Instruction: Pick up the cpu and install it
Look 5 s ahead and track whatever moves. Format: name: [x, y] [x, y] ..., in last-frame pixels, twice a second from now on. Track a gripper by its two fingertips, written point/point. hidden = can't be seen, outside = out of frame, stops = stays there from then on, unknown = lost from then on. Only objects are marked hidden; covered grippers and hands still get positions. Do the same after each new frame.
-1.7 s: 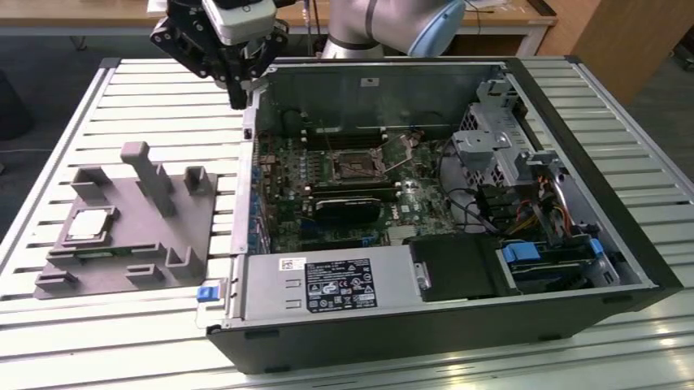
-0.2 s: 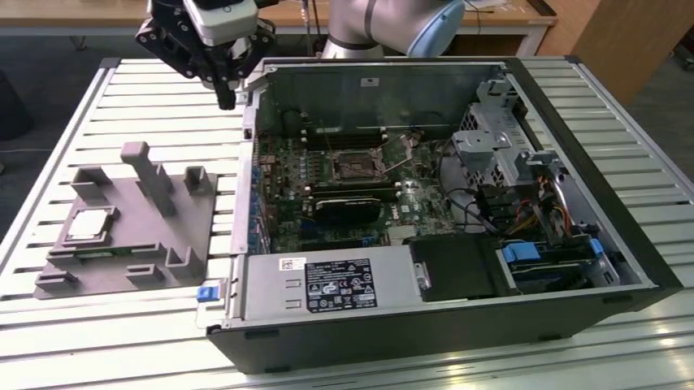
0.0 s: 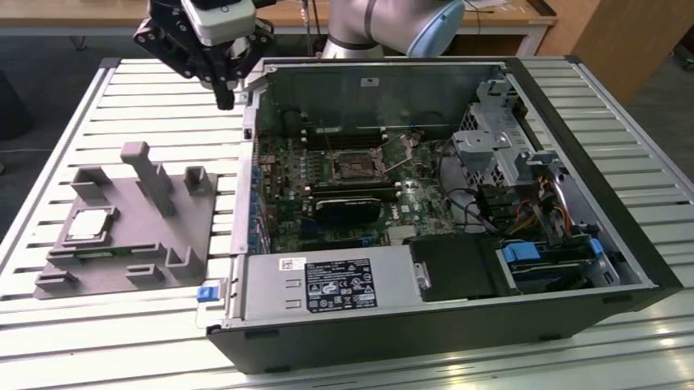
gripper: [232, 142]/[231, 142] [228, 142]/[228, 142] [225, 143]/[225, 143] [222, 143]/[222, 143] [220, 143]/[219, 143] [217, 144]/[216, 144] [214, 144]/[214, 144] [212, 144]/[211, 144] [209, 145]/[208, 145] [204, 145]/[203, 145] [200, 146]/[200, 146]

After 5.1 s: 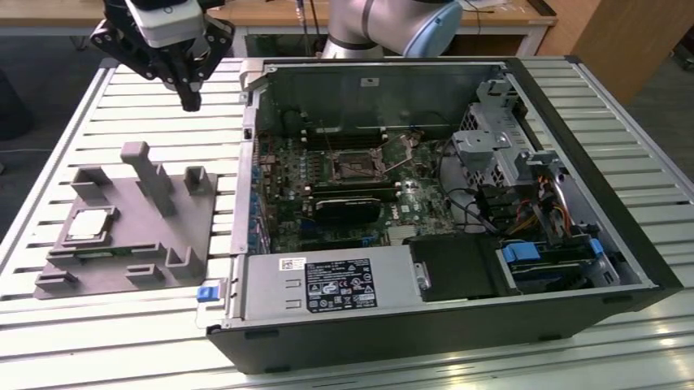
gripper: [200, 146]/[199, 146] [196, 146]/[196, 146] [193, 146]/[192, 146] [190, 147]/[189, 147] [186, 147]/[186, 147] [183, 148]/[182, 148] [179, 148]/[178, 148] [175, 148]/[174, 149] [171, 149]/[170, 149] [166, 149]/[166, 149] [161, 150]/[161, 150]

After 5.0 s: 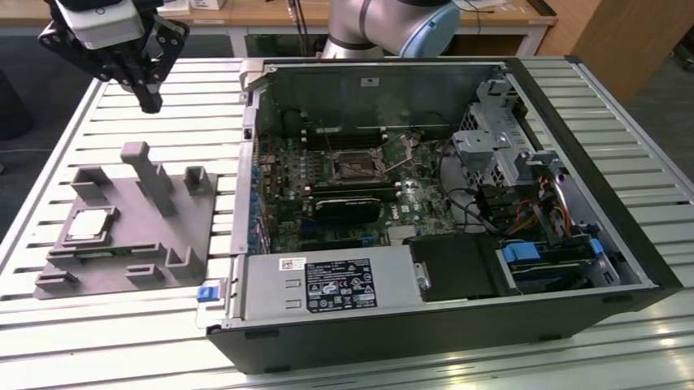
gripper: [161, 150]/[161, 150] [156, 150]/[156, 151] [151, 151]/[151, 151] [140, 152]/[139, 152] [134, 153]/[133, 153] [128, 154]/[128, 154] [123, 154]/[122, 154] [99, 157]/[99, 157] [95, 158]/[94, 158] [90, 158]/[90, 158] [86, 158]/[86, 158]

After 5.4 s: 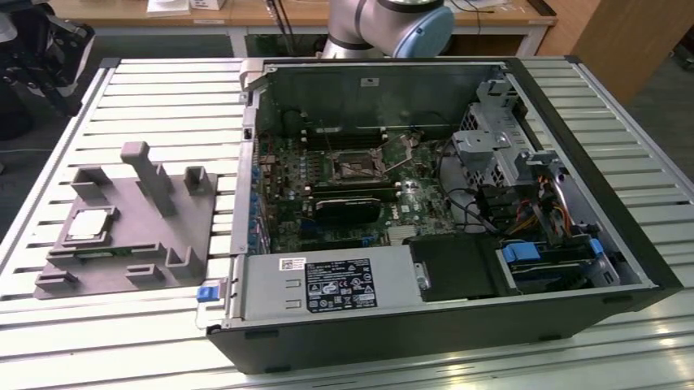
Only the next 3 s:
gripper: [83, 159]/[83, 159] [79, 159]/[79, 159] [76, 160]/[75, 160] [68, 161]/[68, 161] [63, 161]/[63, 161] [57, 162]/[56, 162] [51, 165]/[51, 165]

